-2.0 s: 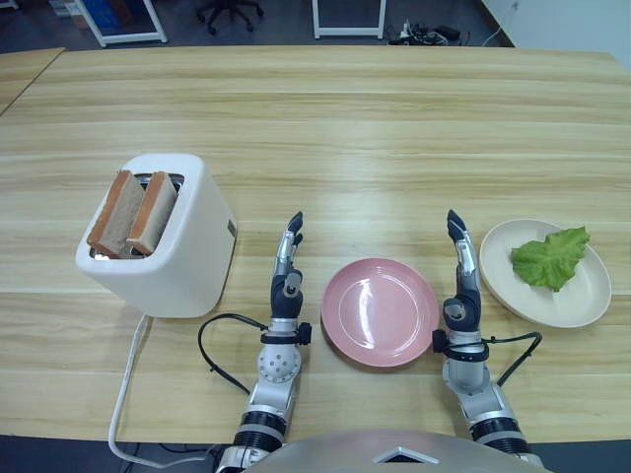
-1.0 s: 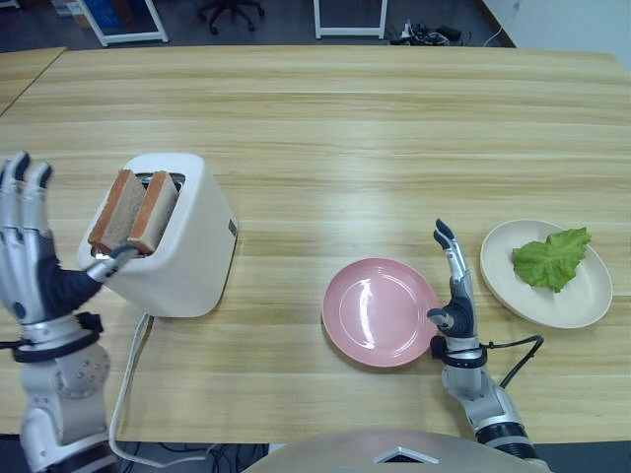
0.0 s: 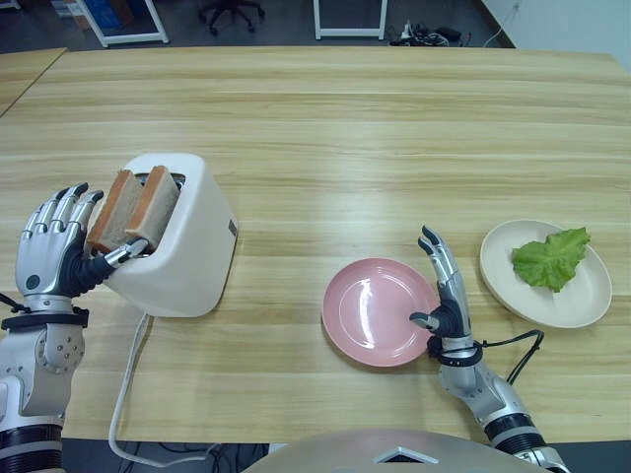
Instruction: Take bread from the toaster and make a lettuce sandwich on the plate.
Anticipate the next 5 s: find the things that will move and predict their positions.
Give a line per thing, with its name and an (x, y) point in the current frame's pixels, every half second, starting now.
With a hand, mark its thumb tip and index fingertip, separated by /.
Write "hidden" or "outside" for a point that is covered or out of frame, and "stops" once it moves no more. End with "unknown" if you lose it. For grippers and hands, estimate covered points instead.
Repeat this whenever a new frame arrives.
slice of bread: (126, 223) (129, 216) (123, 218) (106, 198) (90, 177) (181, 230) (272, 282) (363, 334) (356, 332) stops
green lettuce leaf: (549, 259) (549, 259) (549, 259) (549, 259) (549, 259) (549, 259) (549, 259) (549, 259) (549, 259) (556, 261) (490, 277)
pink plate: (380, 312) (380, 312) (380, 312) (380, 312) (380, 312) (375, 320) (371, 327) (367, 335) (361, 333) stops
left robot hand: (145, 242)/(101, 194) (135, 230)/(104, 201) (120, 234)/(98, 211) (95, 202)/(72, 187) (69, 170)/(47, 163) (167, 219)/(153, 200) (266, 268)/(259, 238) (364, 316)/(365, 276) (361, 338)/(365, 261) (330, 321)/(321, 240) (313, 306)/(296, 224)
right robot hand: (412, 317)/(419, 240) (408, 321)/(414, 244) (410, 322)/(417, 245) (413, 319)/(421, 242) (415, 316)/(425, 239) (462, 301)/(487, 229) (509, 286)/(549, 218) (556, 271)/(610, 207) (533, 281)/(567, 242) (555, 281)/(564, 255) (489, 288)/(489, 267)

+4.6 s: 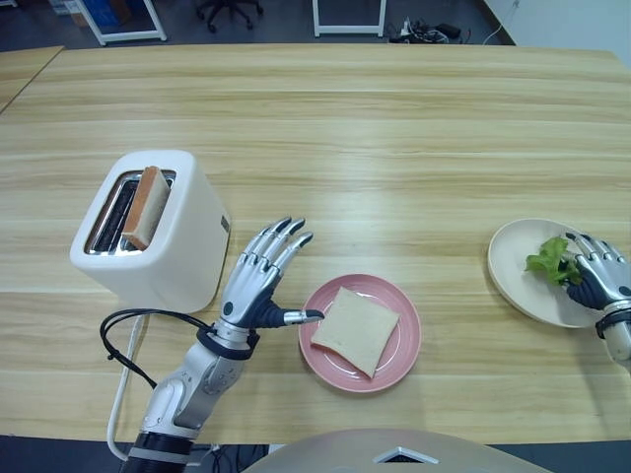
slice of bread: (154, 216) (154, 216) (154, 216) (154, 216) (154, 216) (154, 216) (154, 216) (154, 216) (149, 209) (117, 172) (181, 187)
green lettuce leaf: (558, 261) (473, 281) (387, 301) (365, 314) (370, 331) (354, 324) (351, 329) stops
left robot hand: (322, 315)/(311, 236) (311, 304)/(292, 221) (300, 293)/(273, 207) (305, 291)/(281, 208) (310, 290)/(287, 209) (314, 293)/(293, 211) (286, 289)/(258, 213) (156, 261)/(101, 206) (144, 234)/(113, 204) (101, 185)/(78, 172) (156, 182)/(136, 172)
right robot hand: (562, 281)/(566, 256) (471, 290)/(469, 270) (380, 299)/(373, 283) (375, 318)/(364, 300) (386, 344)/(376, 320) (380, 351)/(359, 305) (378, 352)/(363, 283) (388, 341)/(379, 270) (388, 341)/(379, 271) (390, 339)/(385, 269) (405, 338)/(403, 259)

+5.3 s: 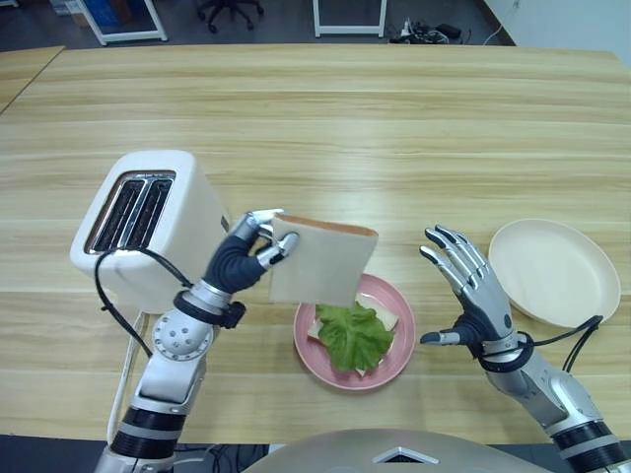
slice of bread: (352, 329) (352, 329) (352, 329) (347, 321) (345, 304) (343, 285) (345, 276) (345, 276) (358, 246) (355, 228) (354, 221)
slice of bread: (321, 260) (363, 316) (356, 323) (352, 318) (357, 302) (356, 280) (358, 269) (358, 269) (372, 238) (368, 219) (367, 212)
green lettuce leaf: (351, 329) (351, 329) (352, 332) (345, 324) (345, 306) (341, 285) (342, 276) (342, 276) (355, 247) (353, 228) (352, 220)
pink plate: (354, 331) (354, 331) (354, 331) (349, 323) (348, 306) (345, 287) (349, 278) (349, 278) (361, 246) (358, 227) (357, 219)
left robot hand: (295, 236)/(281, 218) (350, 286)/(343, 268) (347, 293)/(341, 278) (351, 289)/(344, 272) (356, 313)/(352, 260) (346, 309)/(344, 217) (314, 341)/(317, 310) (308, 359)/(312, 349) (350, 305)/(354, 295) (366, 316)/(367, 294) (321, 305)/(326, 245)
right robot hand: (422, 340)/(421, 249) (417, 371)/(398, 275) (407, 388)/(381, 289) (392, 427)/(345, 354) (385, 400)/(347, 328) (378, 369)/(353, 305) (375, 308)/(373, 248) (411, 372)/(403, 359) (374, 305)/(372, 295) (372, 289)/(371, 262) (426, 293)/(424, 223)

